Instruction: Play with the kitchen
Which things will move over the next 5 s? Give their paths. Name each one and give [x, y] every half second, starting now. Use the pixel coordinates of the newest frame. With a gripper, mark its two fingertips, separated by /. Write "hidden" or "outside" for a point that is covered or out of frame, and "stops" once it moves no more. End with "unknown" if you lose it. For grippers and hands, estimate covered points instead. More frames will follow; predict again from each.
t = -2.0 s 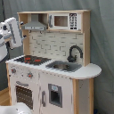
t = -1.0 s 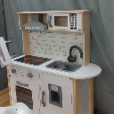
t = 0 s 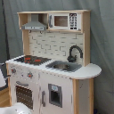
white robot gripper: [4, 64]/[10, 76] [5, 68]/[10, 81] [6, 72]/[10, 86] [9, 75]/[11, 89] [14, 76]/[16, 89] [18, 73]/[20, 85] [19, 72]/[21, 84] [22, 73]/[23, 85] [24, 73]/[25, 85] [26, 72]/[27, 84] [28, 69]/[31, 81]

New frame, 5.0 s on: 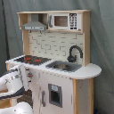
white robot gripper: [28, 69]/[31, 81] [30, 72]/[32, 81] [30, 72]/[31, 78] [29, 72]/[32, 77] [29, 72]/[32, 77] [29, 72]/[32, 76] [28, 72]/[32, 75] [28, 73]/[32, 74] [27, 73]/[31, 74] stops

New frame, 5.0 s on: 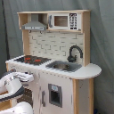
white robot gripper: [27, 73]/[31, 74] [26, 73]/[31, 74] [26, 72]/[32, 76] [25, 72]/[32, 77] [20, 73]/[28, 80] [15, 75]/[24, 81] [12, 77]/[20, 83] [13, 76]/[20, 84] [14, 75]/[21, 85] [15, 77]/[21, 88] [16, 78]/[21, 90]

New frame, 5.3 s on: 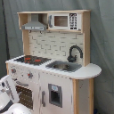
white robot gripper: [16, 79]/[21, 92] [18, 82]/[22, 95] [21, 84]/[23, 98] [23, 85]/[24, 97] [24, 84]/[25, 96] [25, 83]/[25, 95] [26, 81]/[26, 93] [26, 82]/[26, 93] [27, 83]/[26, 93] [27, 84]/[26, 89] [27, 83]/[27, 90]

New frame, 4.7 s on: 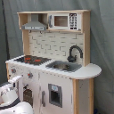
white oven door with window: [24, 98] [24, 98] [23, 98] [21, 99] [20, 99] [18, 99] [17, 100] [15, 100] [13, 100] stops
white robot gripper: [27, 85]/[26, 88] [27, 83]/[27, 91] [25, 83]/[25, 91] [22, 86]/[21, 89] [19, 87]/[19, 89] [18, 87]/[17, 90] [16, 88]/[16, 90] [14, 87]/[14, 90] [12, 87]/[12, 90] [10, 85]/[10, 90] [7, 80]/[8, 89]

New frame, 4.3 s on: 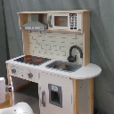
white robot gripper: [10, 86]/[11, 90] [8, 82]/[9, 89] [6, 77]/[7, 88] [4, 72]/[5, 85] [2, 66]/[4, 80] [2, 61]/[4, 76] [4, 59]/[5, 74] [6, 57]/[6, 72] [9, 58]/[8, 73] [12, 61]/[10, 75] [15, 63]/[12, 76]

